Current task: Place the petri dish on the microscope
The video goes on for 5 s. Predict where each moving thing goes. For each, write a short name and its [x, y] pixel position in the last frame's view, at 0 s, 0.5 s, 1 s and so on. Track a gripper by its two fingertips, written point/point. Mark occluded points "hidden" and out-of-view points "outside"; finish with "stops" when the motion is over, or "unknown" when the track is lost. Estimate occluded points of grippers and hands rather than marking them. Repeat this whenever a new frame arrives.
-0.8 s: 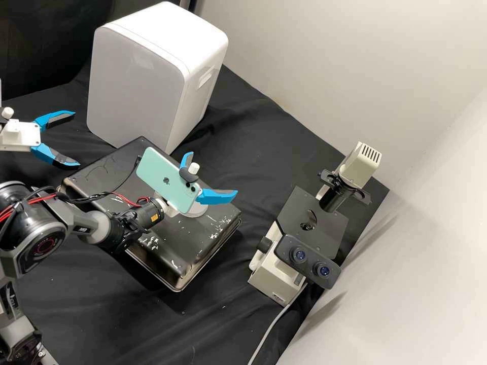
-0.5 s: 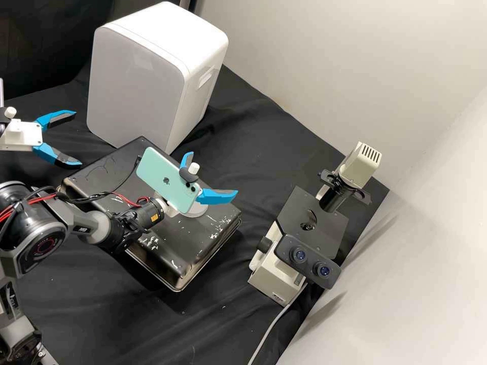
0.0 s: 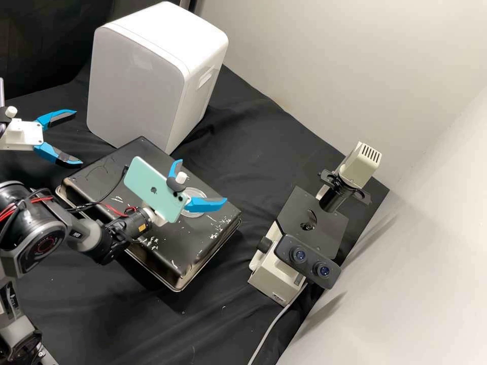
clear round petri dish: [192, 202] [192, 202] [192, 202] [192, 202] [192, 202] [192, 202] [193, 202] [193, 203] [199, 202] [214, 203] [230, 205]
right gripper: [182, 160]/[227, 199] [173, 174]/[217, 214] [170, 179]/[213, 218] [175, 177]/[217, 216] [179, 177]/[219, 214] [182, 179]/[218, 211] [187, 179]/[216, 209] [187, 181]/[216, 210] [192, 179]/[222, 211] [208, 180]/[237, 213] [226, 180]/[253, 215]

